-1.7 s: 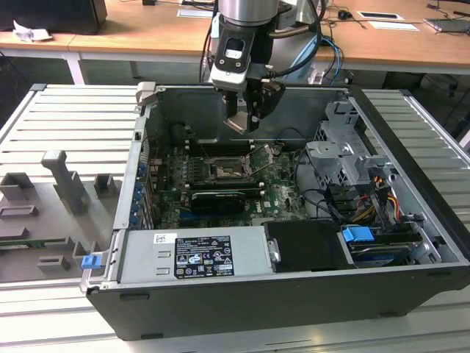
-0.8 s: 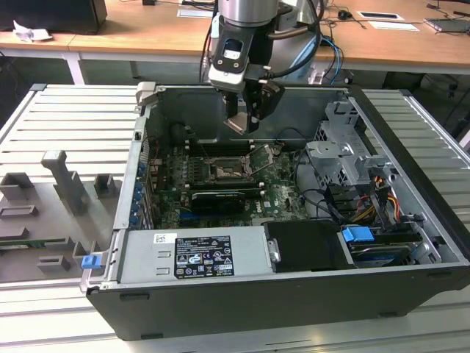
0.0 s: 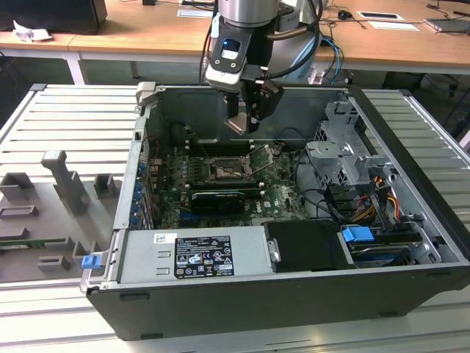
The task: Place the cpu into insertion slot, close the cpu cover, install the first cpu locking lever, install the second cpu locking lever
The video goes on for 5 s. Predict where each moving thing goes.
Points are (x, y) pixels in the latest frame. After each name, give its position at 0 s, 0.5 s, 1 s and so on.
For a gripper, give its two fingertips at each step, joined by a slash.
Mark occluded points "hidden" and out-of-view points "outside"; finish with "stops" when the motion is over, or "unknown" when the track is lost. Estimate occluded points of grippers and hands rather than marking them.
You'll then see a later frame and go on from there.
square silver CPU: (242, 124) (242, 124) (242, 124) (242, 126) (242, 128) (243, 129) (243, 129) (243, 130) (244, 131) (243, 133) (242, 135)
gripper: (250, 134)/(234, 121) (250, 135)/(234, 122) (250, 135)/(235, 122) (249, 138)/(236, 124) (249, 139)/(237, 125) (249, 140)/(237, 126) (249, 141)/(238, 126) (248, 142)/(239, 126) (248, 143)/(240, 127) stops

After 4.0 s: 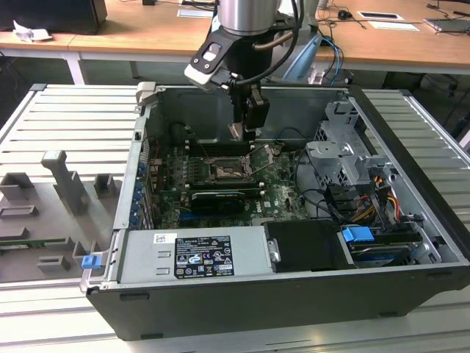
square silver CPU: (244, 131) (243, 133) (242, 135) (242, 137) (241, 139) (241, 141) (240, 142) (240, 144) (239, 146) (238, 149) (237, 150)
gripper: (248, 143)/(240, 127) (247, 143)/(241, 128) (246, 145)/(242, 129) (241, 150)/(238, 134) (241, 151)/(238, 135) (240, 152)/(238, 136) (240, 153)/(237, 137) (239, 154)/(237, 138) (238, 157)/(236, 141) (237, 161)/(235, 145) (237, 162)/(235, 146)

